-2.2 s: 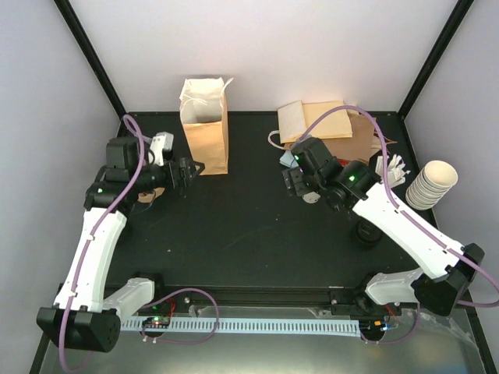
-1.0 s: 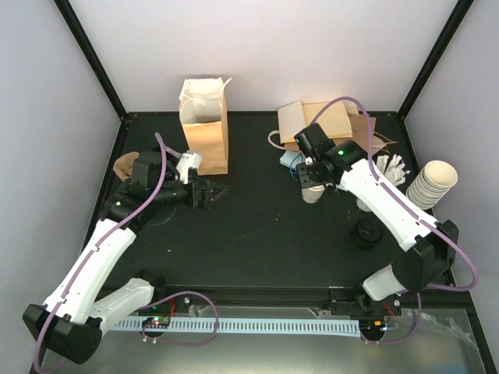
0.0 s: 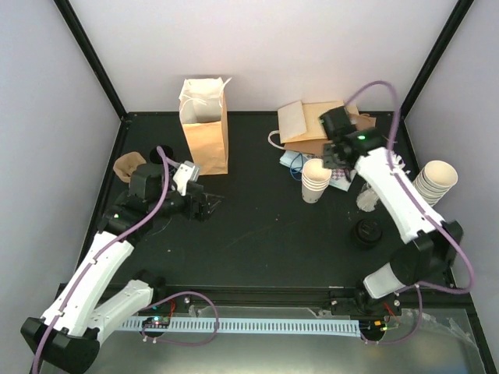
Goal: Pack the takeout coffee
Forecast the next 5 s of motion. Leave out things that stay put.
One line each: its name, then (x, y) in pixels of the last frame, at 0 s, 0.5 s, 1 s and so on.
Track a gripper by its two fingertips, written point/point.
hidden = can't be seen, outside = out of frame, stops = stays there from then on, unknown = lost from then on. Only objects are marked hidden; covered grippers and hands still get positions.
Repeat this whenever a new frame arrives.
black paper coffee cup: (434, 182) (434, 182) (434, 182) (435, 180) (435, 177) (434, 177) (436, 172) (441, 162) (391, 158) (287, 186) hidden
robot's left gripper: (203, 189)/(223, 200) (207, 198)/(226, 208) (208, 199)/(227, 208) (208, 200)/(227, 209) (209, 201)/(228, 209) (209, 202)/(228, 211) (209, 202)/(228, 211) (209, 202)/(228, 210) (209, 202)/(228, 210) (205, 200)/(226, 208) (195, 196)/(219, 203)
robot's right gripper: (336, 159)/(347, 159) (436, 160)/(445, 168) (431, 167)/(439, 175) (429, 163)/(436, 169) (429, 157)/(437, 164) (426, 161)/(432, 167) (430, 165)/(430, 165) (446, 151)/(446, 151) (404, 110)/(404, 110) (284, 180)/(284, 180) (251, 194)/(251, 194)

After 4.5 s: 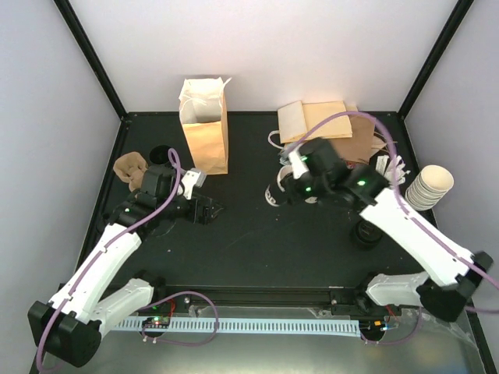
black paper coffee cup: (281, 188) hidden hidden (244, 192) stops
robot's left gripper: (205, 200)/(225, 208) (194, 196)/(218, 202) (185, 199)/(211, 201) (185, 200)/(211, 201) (187, 200)/(212, 203) (192, 201)/(216, 205) stops
robot's right gripper: (282, 183)/(282, 183) (250, 194)/(250, 194) (235, 191)/(235, 191) (233, 197)/(236, 194) (239, 185)/(248, 176) (279, 225)/(289, 220) (308, 218)/(320, 218) (347, 217)/(370, 230) (359, 218)/(380, 234) (357, 216)/(378, 231) (363, 216)/(373, 224)

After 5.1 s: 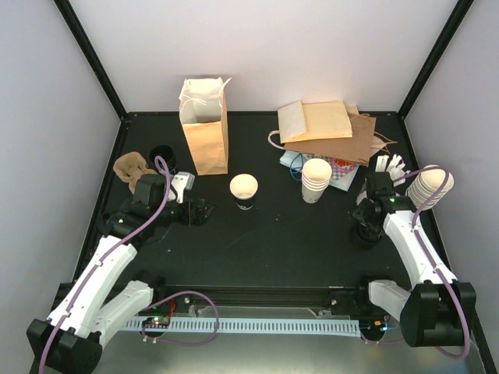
robot's right gripper: (362, 217)/(372, 224) (359, 218)/(367, 223) (362, 220)/(363, 221) (364, 214)/(365, 214) (359, 217)/(359, 217) (363, 215)/(364, 215) (361, 221)/(361, 221) (362, 216)/(362, 216) (362, 217)/(363, 217) (360, 219)/(361, 219) (351, 211)/(375, 224)

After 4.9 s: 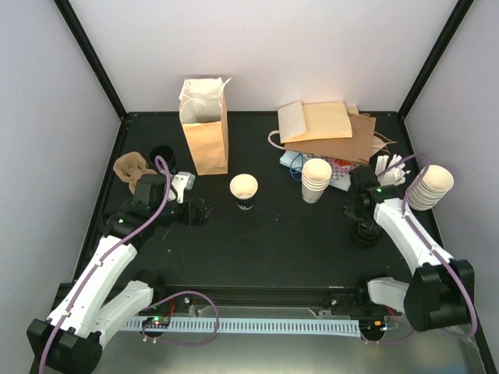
black plastic lid: (366, 229) (366, 229) (366, 229) (366, 228) (366, 227) (362, 221) (320, 195) (267, 183) (248, 182) (244, 183) (243, 184)
robot's left gripper: (193, 202)/(216, 206) (193, 202)/(216, 206) (193, 201)/(216, 206) (193, 201)/(216, 206) (193, 201)/(216, 206) (193, 201)/(216, 206) (194, 201)/(217, 205) (194, 198)/(215, 195) (202, 191)/(217, 183) (208, 186)/(220, 177) (212, 185)/(222, 176)
robot's right gripper: (351, 212)/(372, 224) (355, 216)/(380, 231) (356, 223)/(378, 236) (358, 222)/(377, 234) (358, 218)/(377, 230) (356, 218)/(375, 229) (309, 187)/(332, 190) (255, 185)/(275, 179) (242, 187)/(260, 178) (237, 188)/(255, 178) (235, 190)/(253, 180)

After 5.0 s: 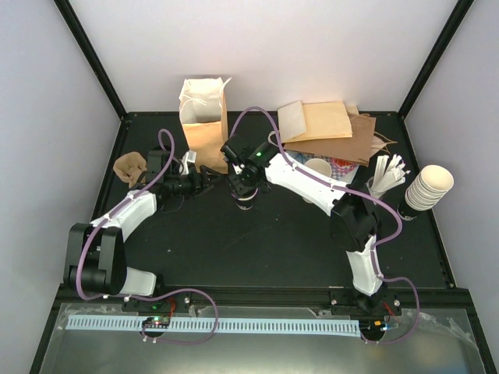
robot's left gripper: (213, 185)/(222, 177) (215, 185)/(224, 176) (217, 187)/(226, 178) (219, 188)/(227, 179) (221, 190)/(230, 182) (222, 188)/(230, 179) (222, 184)/(230, 175) stops

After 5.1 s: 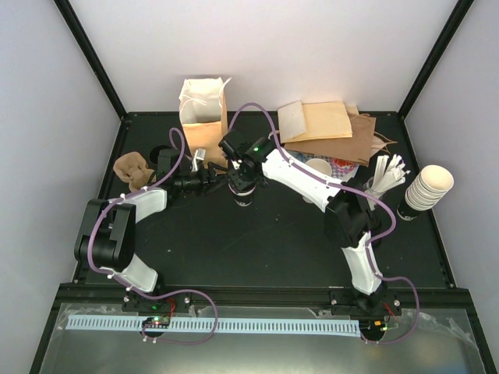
black paper coffee cup: (242, 189) (242, 189) (242, 189) (242, 189) (242, 189) (242, 189) (243, 190) (254, 203) (258, 212) (260, 219) (260, 219)
black plastic lid: (242, 182) (242, 182) (242, 182) (242, 182) (242, 182) (242, 182) (242, 183) (254, 198) (258, 207) (260, 214) (260, 215)
robot's left gripper: (225, 182)/(232, 173) (226, 182)/(232, 173) (228, 186)/(233, 176) (229, 184)/(233, 175) (229, 185)/(234, 175) (230, 185)/(234, 175) (231, 187)/(235, 178) (232, 189)/(236, 179) (234, 213)/(239, 207) (237, 216)/(242, 211) (240, 221)/(245, 215)
robot's right gripper: (236, 184)/(253, 174) (234, 185)/(251, 175) (236, 186)/(253, 176) (236, 185)/(253, 175) (235, 187)/(252, 177) (235, 188)/(252, 177) (237, 190)/(253, 179) (250, 204)/(266, 192) (257, 219)/(273, 207) stops

